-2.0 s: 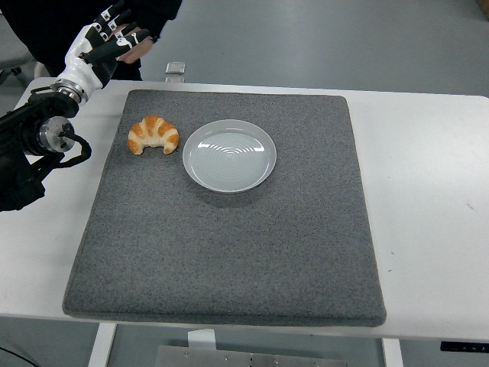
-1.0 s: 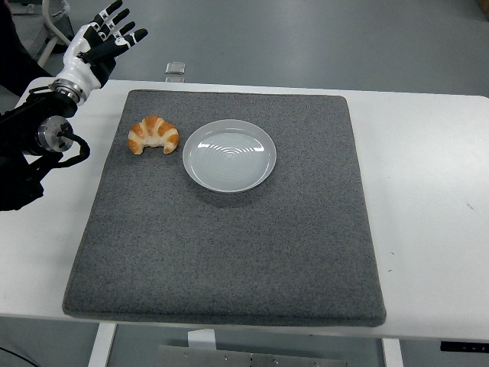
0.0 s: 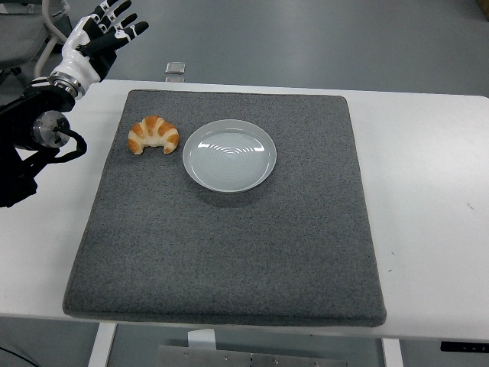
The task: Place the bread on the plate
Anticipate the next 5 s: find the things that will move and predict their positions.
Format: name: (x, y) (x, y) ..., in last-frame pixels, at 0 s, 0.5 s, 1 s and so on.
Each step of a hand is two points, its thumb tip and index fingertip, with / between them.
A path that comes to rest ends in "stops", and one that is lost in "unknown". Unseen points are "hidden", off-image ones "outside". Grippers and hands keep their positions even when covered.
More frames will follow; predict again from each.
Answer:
golden croissant: (154, 135) (154, 135) (154, 135) (154, 135) (154, 135) (154, 135) (154, 135) (154, 129) (146, 118) (118, 24) hidden
black and white robot hand: (147, 25)/(121, 0) (145, 1)/(115, 0) (172, 32)/(152, 0) (146, 110)/(160, 49) (153, 142)/(166, 87) (160, 151)/(170, 99) (164, 151)/(180, 110) (165, 141)/(177, 121) (157, 128)/(169, 108) (132, 36)/(146, 17) outside

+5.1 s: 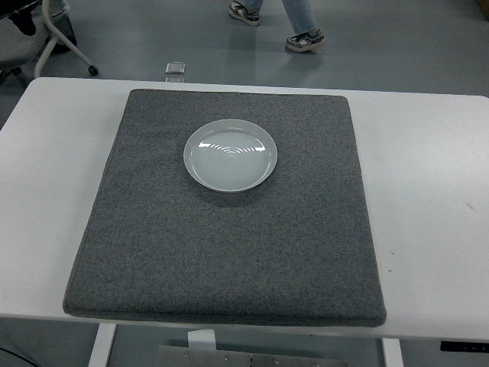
golden croissant: hidden (232, 48) (241, 104) (234, 139) (230, 149) (227, 150) (226, 146) (236, 147) stops
black and white robot hand: outside (242, 62)/(265, 46) (249, 120)/(271, 100) (242, 153)/(259, 133) (237, 162)/(254, 143) (236, 162)/(253, 141) (234, 160)/(256, 130) (243, 150)/(261, 114) (248, 95)/(257, 51) (225, 35)/(218, 4) (182, 10)/(165, 0)

